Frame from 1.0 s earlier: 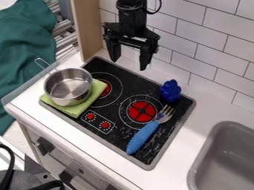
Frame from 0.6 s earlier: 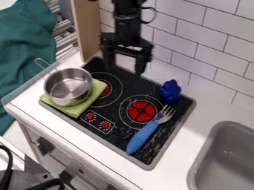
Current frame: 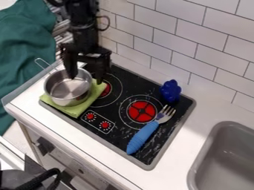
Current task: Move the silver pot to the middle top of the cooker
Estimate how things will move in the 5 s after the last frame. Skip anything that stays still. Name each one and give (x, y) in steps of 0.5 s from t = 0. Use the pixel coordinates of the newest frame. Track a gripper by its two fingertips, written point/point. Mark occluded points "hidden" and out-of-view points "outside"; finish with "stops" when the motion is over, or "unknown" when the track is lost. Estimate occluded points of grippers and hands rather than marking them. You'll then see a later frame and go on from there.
silver pot: (68, 86) (67, 87) (65, 89) (71, 85) (82, 77) (93, 69) (110, 71) (125, 74) (132, 75) (134, 78) (136, 80)
black robot gripper: (72, 79)/(99, 84) (73, 95)/(96, 99) (79, 99)/(90, 101) (88, 95)/(93, 97) (97, 87)/(102, 89) (107, 80)/(111, 81) (126, 79)/(131, 81) (141, 80)/(146, 82) (148, 83)/(152, 84) (145, 79)/(157, 84) (137, 70)/(162, 79)

